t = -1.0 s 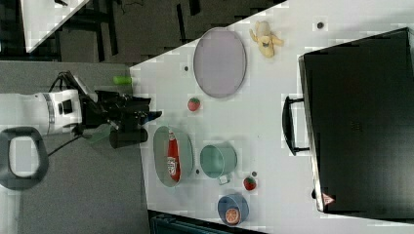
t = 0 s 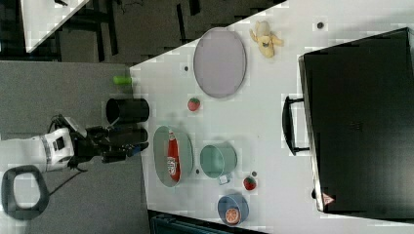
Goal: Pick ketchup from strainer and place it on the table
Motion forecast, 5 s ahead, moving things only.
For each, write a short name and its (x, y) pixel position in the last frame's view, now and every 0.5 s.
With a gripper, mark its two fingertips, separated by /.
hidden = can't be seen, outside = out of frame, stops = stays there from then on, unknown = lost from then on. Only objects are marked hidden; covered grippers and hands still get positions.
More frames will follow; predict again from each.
red ketchup bottle: (173, 157) (173, 157) (173, 157) (173, 157) (173, 157) (173, 156) (157, 148) (134, 139) (122, 127) (162, 103) (196, 95)
black robot gripper: (148, 145)/(140, 131) (133, 154)/(121, 152) (148, 158)/(136, 157) (164, 163)/(152, 161) (179, 167)/(168, 166) (179, 165)/(168, 164) (163, 160)/(151, 157) (141, 153)/(128, 148) (129, 143)/(115, 137) (169, 121)/(154, 114) (201, 114)/(187, 106)

